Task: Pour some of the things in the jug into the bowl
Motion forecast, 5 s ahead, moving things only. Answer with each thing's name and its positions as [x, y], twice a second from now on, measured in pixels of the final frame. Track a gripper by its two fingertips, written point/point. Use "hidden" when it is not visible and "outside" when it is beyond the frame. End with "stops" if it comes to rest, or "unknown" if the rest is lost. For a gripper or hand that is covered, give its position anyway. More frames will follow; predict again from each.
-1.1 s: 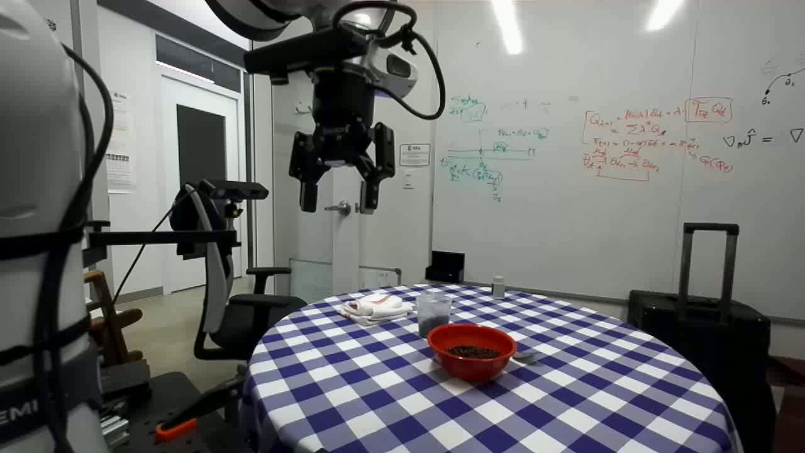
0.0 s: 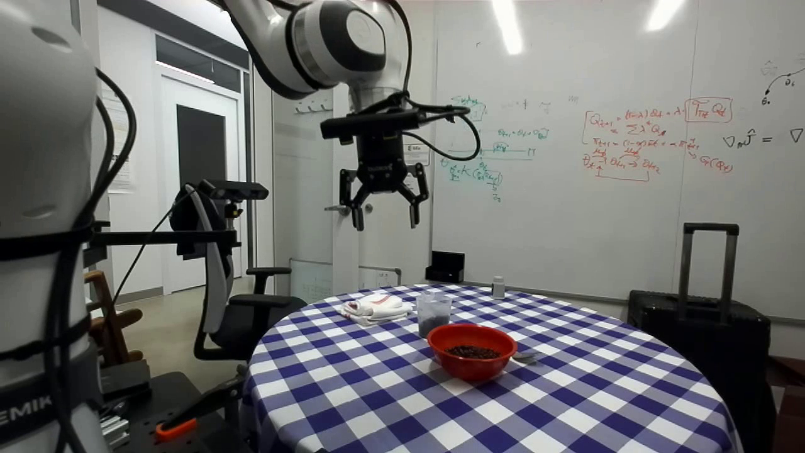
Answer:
clear plastic jug: [434, 315] [434, 315] [434, 315] [434, 315] [434, 315] [435, 314] [440, 312] [442, 297] [440, 278] [436, 269] [439, 267]
dark beans: [433, 327] [433, 327] [433, 327] [433, 327] [433, 327] [433, 327] [437, 324] [439, 310] [433, 290] [426, 279] [432, 275]
gripper: [413, 227]/[364, 230] [426, 252]/[384, 255] [430, 260]/[393, 265] [441, 276]/[407, 281] [444, 290]/[411, 294] [440, 300]/[423, 302] [436, 299]/[427, 300] [437, 284]/[428, 283] [444, 258]/[436, 254] [438, 248]/[430, 244] [443, 250]/[436, 245]

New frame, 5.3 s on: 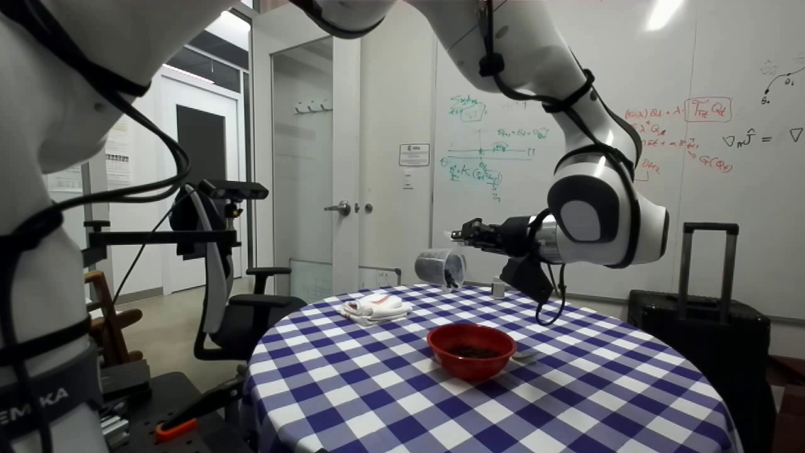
clear plastic jug: [441, 266] [453, 261] [460, 249] [458, 252] [450, 279] [457, 299] [453, 302] [443, 301] [424, 307] [421, 323] [420, 323]
dark beans: [436, 273] [452, 269] [472, 279] [473, 332] [473, 349] stops
gripper: [456, 245]/[449, 240] [472, 239]/[465, 235] [478, 227]/[472, 224] [479, 228]/[472, 224] [462, 254]/[456, 251] [463, 280]/[455, 277] [465, 283]/[457, 281] [443, 284]/[434, 283] [428, 290]/[418, 290] [427, 308]/[417, 308] [427, 310]/[409, 312]

